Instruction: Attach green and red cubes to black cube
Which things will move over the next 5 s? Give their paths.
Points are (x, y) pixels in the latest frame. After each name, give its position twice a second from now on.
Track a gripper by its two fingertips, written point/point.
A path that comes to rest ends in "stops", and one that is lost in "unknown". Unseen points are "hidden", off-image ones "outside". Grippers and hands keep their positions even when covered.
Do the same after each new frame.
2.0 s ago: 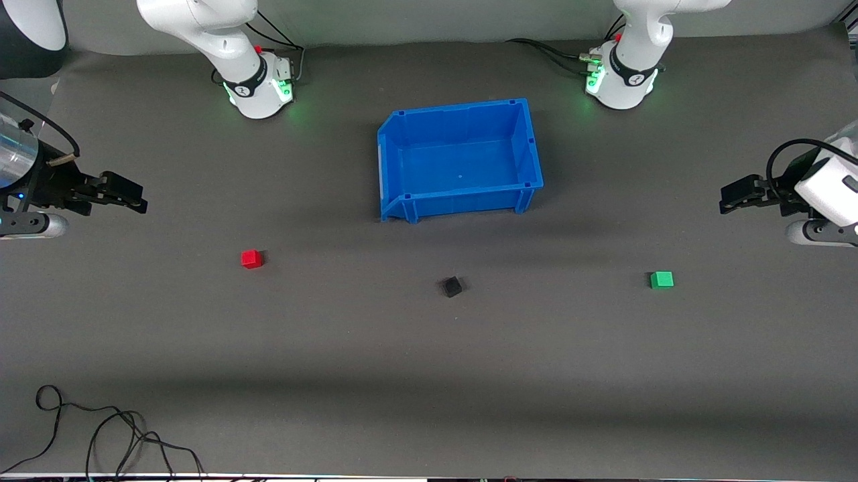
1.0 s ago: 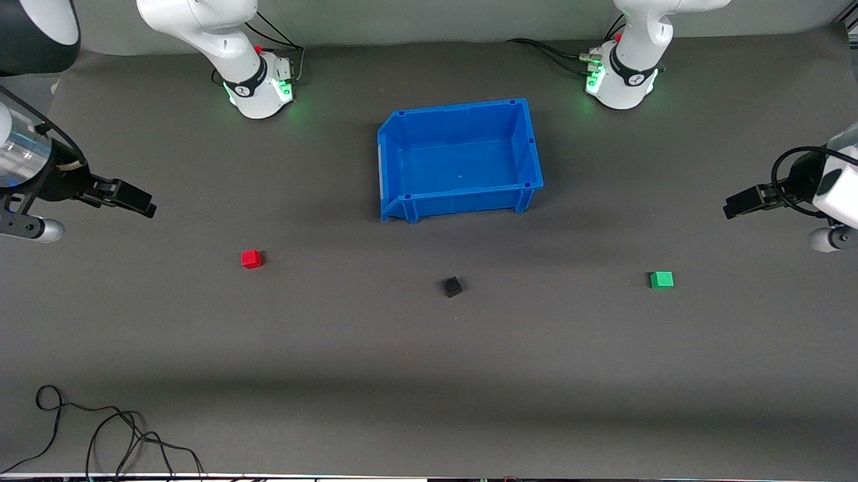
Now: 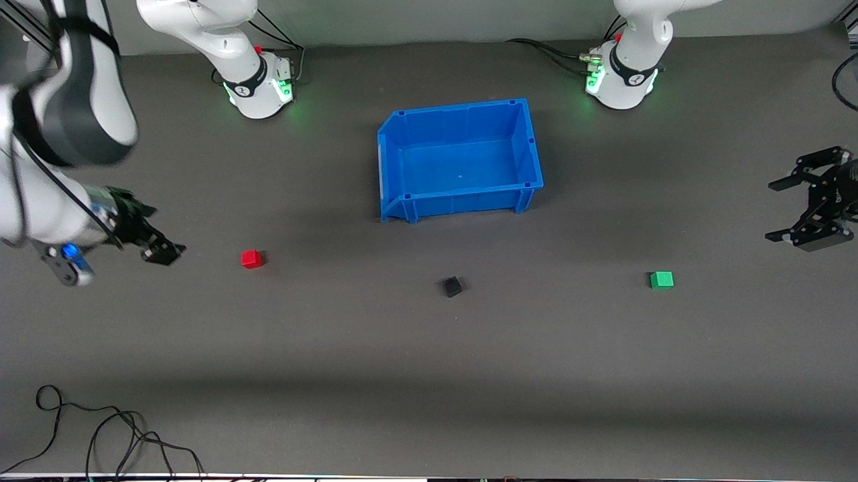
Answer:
red cube: (251, 258) (251, 258) (251, 258) (251, 258) (251, 258) (251, 258) (255, 259) (276, 264) (296, 268) (327, 271) (399, 268)
green cube: (661, 280) (661, 280) (661, 280) (661, 280) (660, 279) (660, 278) (649, 279) (600, 289) (551, 298) (506, 303) (478, 290)
robot's left gripper: (768, 237)/(770, 190) (731, 262)/(722, 221) (697, 285)/(687, 249) (675, 286)/(666, 253) (668, 288)/(660, 256) (663, 283)/(659, 269) (666, 293)/(661, 279) (625, 318)/(621, 303) (551, 324)/(548, 309) (507, 310)/(505, 295) (481, 297)/(478, 283)
robot's right gripper: (157, 216)/(183, 250) (207, 243)/(222, 277) (233, 246)/(244, 275) (243, 253)/(252, 278) (240, 251)/(249, 278) (245, 248)/(255, 274) (239, 247)/(249, 273) (242, 253)/(248, 268) (249, 257)/(255, 271) (323, 271)/(327, 286) (393, 266)/(396, 282)

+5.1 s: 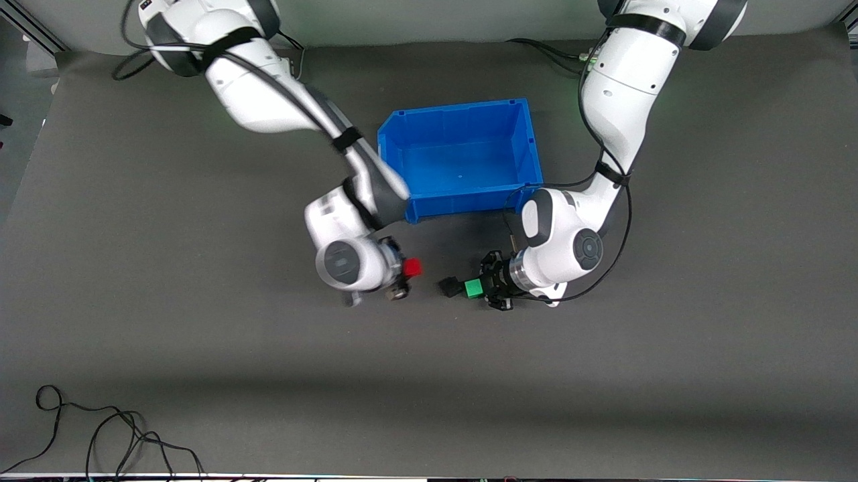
red cube: (412, 268) (426, 280) (430, 285) (431, 287) stops
robot's left gripper: (479, 296)/(476, 281) (472, 293)/(469, 279) (473, 293)/(471, 279) (469, 292)/(467, 278) (466, 292)/(464, 278) (469, 303)/(466, 273) (506, 315)/(507, 279) (602, 305)/(617, 270) (673, 264)/(704, 237) (693, 233)/(744, 230) (714, 220)/(769, 222)
robot's right gripper: (405, 260)/(408, 276) (422, 273)/(426, 288) (418, 281)/(422, 296) (420, 289)/(423, 304) (422, 286)/(426, 304) (408, 275)/(417, 310) (317, 280)/(340, 314) (225, 267)/(259, 291) (124, 243)/(165, 254) (111, 235)/(156, 242) (106, 224)/(151, 228)

